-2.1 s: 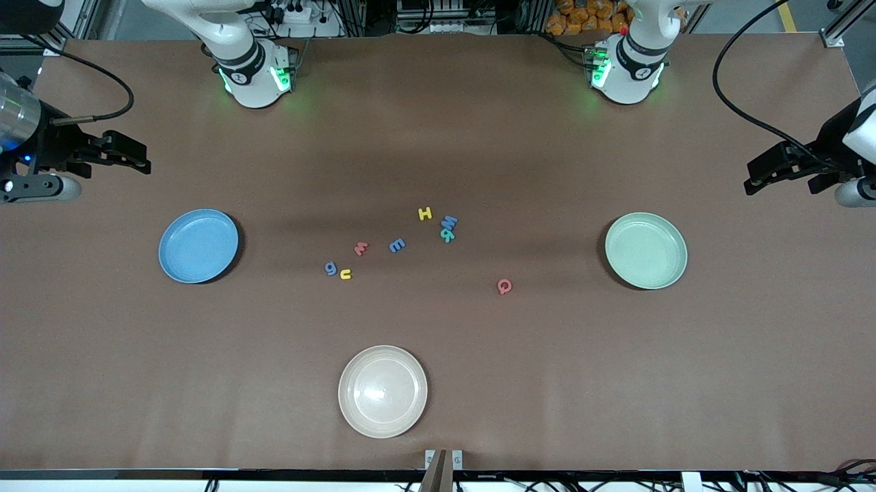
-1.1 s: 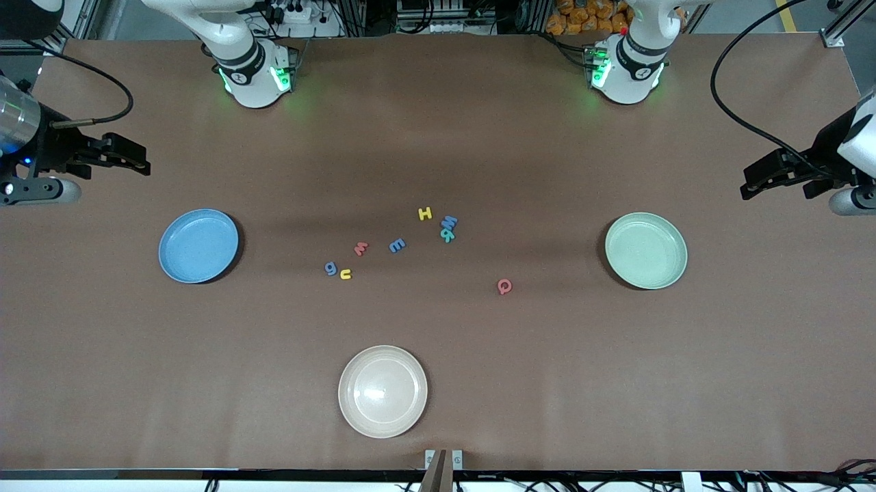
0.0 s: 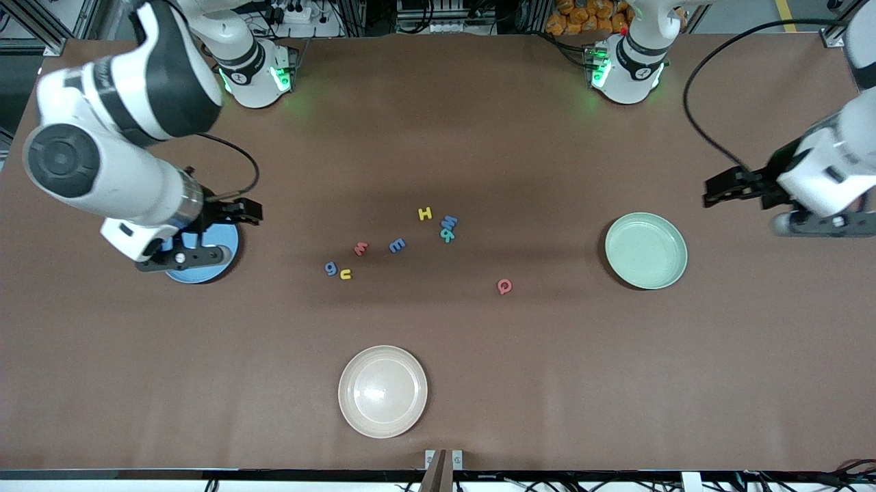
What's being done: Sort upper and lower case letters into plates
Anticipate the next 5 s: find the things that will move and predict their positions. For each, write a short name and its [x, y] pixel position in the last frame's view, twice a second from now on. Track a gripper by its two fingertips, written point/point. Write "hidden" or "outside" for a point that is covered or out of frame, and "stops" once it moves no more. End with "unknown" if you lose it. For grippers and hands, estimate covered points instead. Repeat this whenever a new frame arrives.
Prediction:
robot's left gripper: [703, 204]/[756, 205] [624, 235]/[671, 240] [544, 261]/[586, 266] [504, 267]/[543, 270] [480, 267]/[515, 268] [483, 272]/[519, 274] [490, 279]/[526, 279] [494, 282]/[529, 282] [490, 283]/[526, 283] stops
robot's right gripper: [209, 226]/[257, 220] [272, 233]/[316, 238] [304, 249]/[342, 258] [335, 248]/[368, 262] [337, 247]/[366, 267] [344, 243]/[371, 262] [345, 242]/[369, 258] [348, 243]/[366, 255] stops

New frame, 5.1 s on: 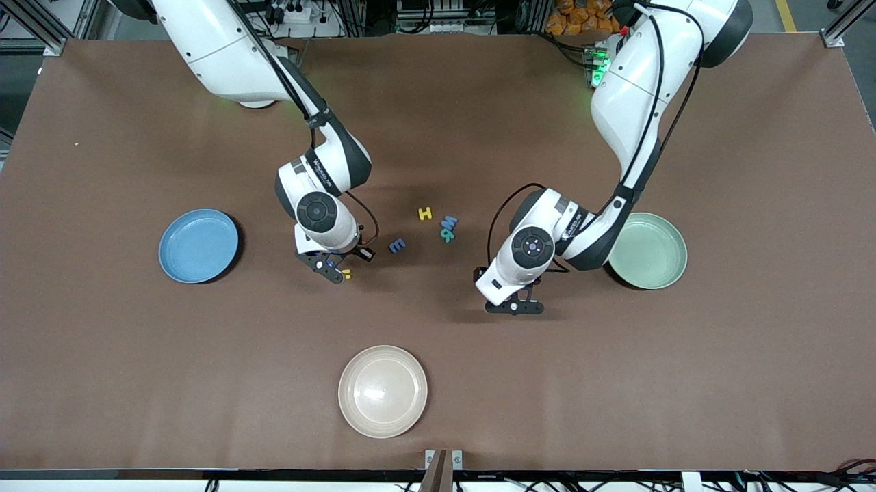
red letter w: [361, 247] hidden [268, 247] hidden hidden hidden [209, 254] hidden hidden hidden [209, 254]
robot's left gripper: [485, 282]/[520, 282] [487, 282]/[518, 283] [495, 285]/[511, 285] [499, 281]/[513, 281] [520, 280]/[534, 280] [594, 281]/[609, 282] [649, 263]/[663, 263] [644, 258]/[666, 258] [636, 259]/[673, 259] [582, 243]/[620, 249] [533, 229]/[572, 232]
robot's right gripper: [352, 246]/[361, 251] [331, 249]/[339, 254] [261, 252]/[271, 255] [201, 255]/[211, 255] [185, 256]/[195, 254] [186, 256]/[198, 254] [173, 258]/[206, 252] [188, 259]/[223, 254] [250, 253]/[285, 255] [292, 256]/[327, 262] [311, 262]/[345, 268]

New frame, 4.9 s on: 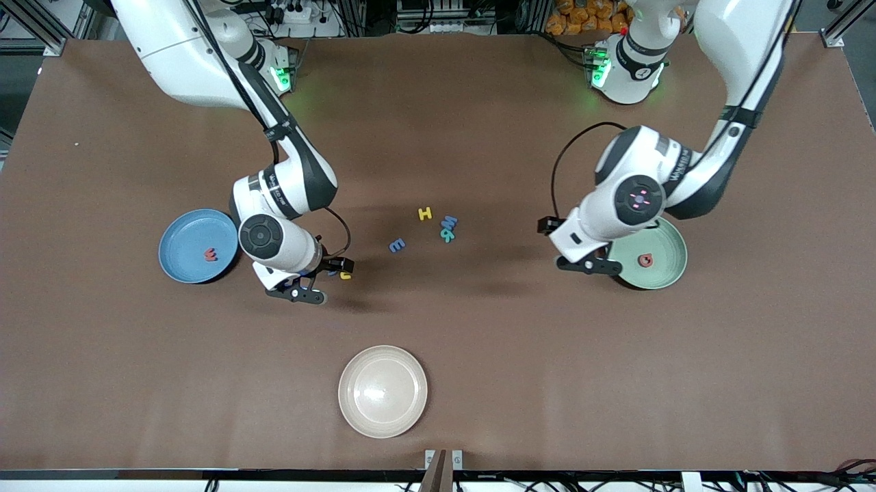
robot's left gripper: [546, 233]/[585, 236] [490, 223]/[529, 229] [453, 207]/[489, 219] [438, 217]/[472, 230] [428, 216]/[461, 229] [432, 218]/[464, 230] stops
robot's right gripper: [310, 262]/[345, 268] [308, 264]/[343, 268] [307, 267]/[339, 270] [309, 267]/[336, 270] [311, 266]/[338, 269] [315, 268]/[337, 270] [323, 269]/[334, 270] [320, 268]/[330, 269] [301, 267]/[311, 268] [240, 266]/[250, 265] [192, 262]/[202, 261]

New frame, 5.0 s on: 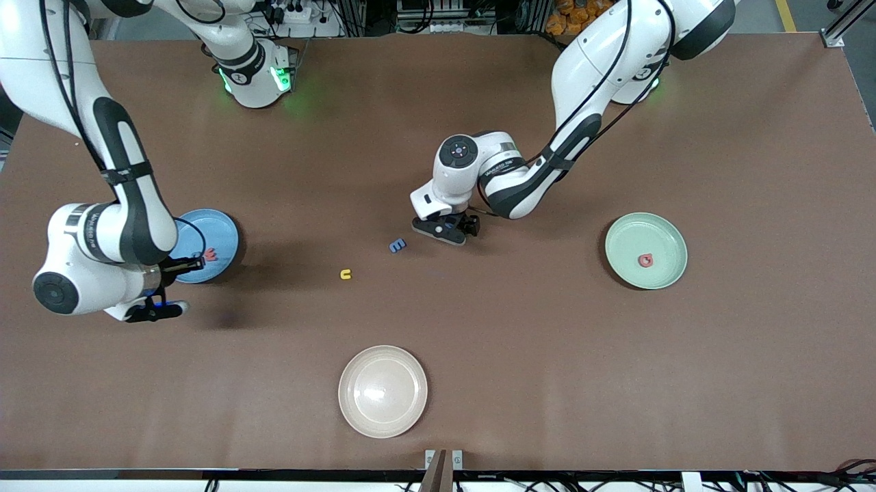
blue letter W: hidden hidden hidden hidden hidden hidden hidden hidden [648, 250] [665, 243] [653, 243]
robot's left gripper: [430, 224]/[461, 235] [432, 224]/[461, 234] [434, 225]/[460, 234] [442, 228]/[457, 233] [444, 228]/[456, 233] [449, 230]/[462, 233] [476, 230]/[490, 231] [559, 259]/[575, 260] [646, 261]/[662, 261] [657, 252]/[671, 252] [643, 254]/[680, 254]
robot's right gripper: [193, 262]/[203, 261] [185, 261]/[203, 258] [197, 263]/[227, 259] [254, 262]/[284, 264] [302, 266]/[332, 270] [324, 270]/[354, 275] [333, 272]/[363, 274] [333, 273]/[361, 274] [333, 275]/[359, 276] stops

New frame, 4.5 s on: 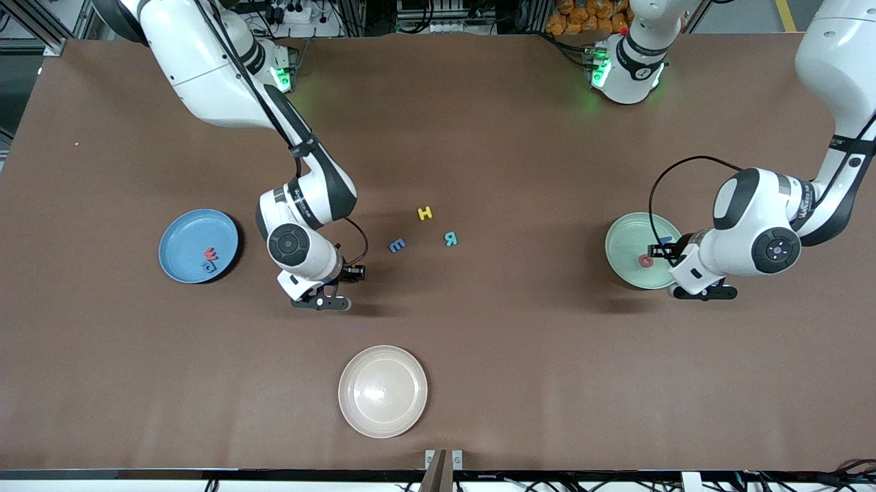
yellow letter u: hidden hidden hidden hidden hidden [249, 261] hidden [192, 258] [192, 258] hidden hidden
blue letter W: [665, 243] [653, 243] [643, 243] stops
robot's left gripper: [657, 252]/[671, 252] [644, 254]/[680, 254] [613, 258]/[654, 262] [537, 244]/[578, 247] [520, 249]/[562, 251] [537, 264]/[580, 263] [500, 250]/[540, 247] [448, 238]/[485, 230] [447, 257]/[482, 247] [441, 260]/[474, 249] [436, 253]/[469, 243]
robot's right gripper: [334, 276]/[357, 277] [338, 276]/[354, 277] [341, 276]/[351, 276] [328, 277]/[338, 278] [288, 275]/[298, 275] [224, 260]/[235, 260] [178, 257]/[187, 255] [174, 258]/[189, 253] [173, 261]/[198, 253] [200, 262]/[227, 257] [240, 257]/[267, 257]

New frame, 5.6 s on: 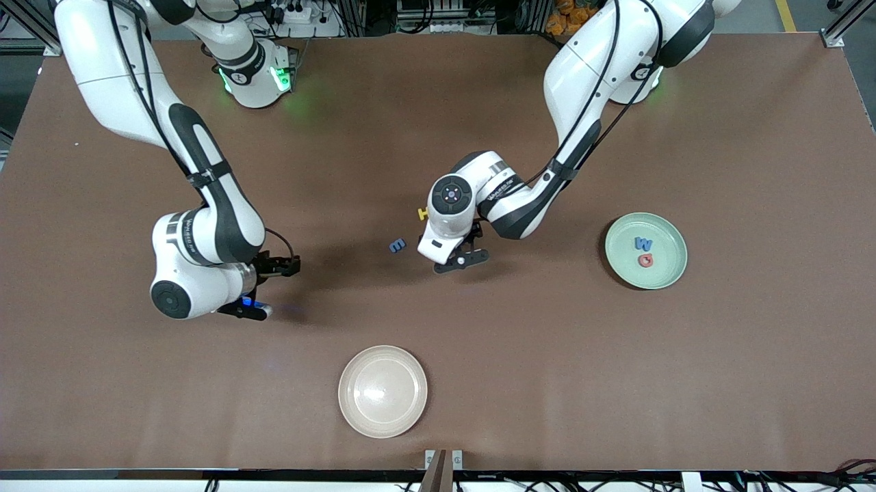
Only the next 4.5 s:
robot's left gripper: [433, 249]/[466, 240] [432, 247]/[465, 238] [434, 247]/[463, 239] [438, 247]/[457, 242] [442, 246]/[452, 244] [443, 248]/[453, 245] [452, 253]/[462, 250] [476, 262]/[486, 257] [528, 272]/[539, 267] [606, 285]/[618, 281]
robot's right gripper: [270, 253]/[298, 258] [277, 253]/[305, 259] [277, 253]/[305, 259] [278, 253]/[306, 259] [295, 251]/[323, 261] [318, 247]/[346, 261] [319, 248]/[348, 263] [343, 246]/[371, 264] [375, 238]/[401, 257] [380, 237]/[403, 256]

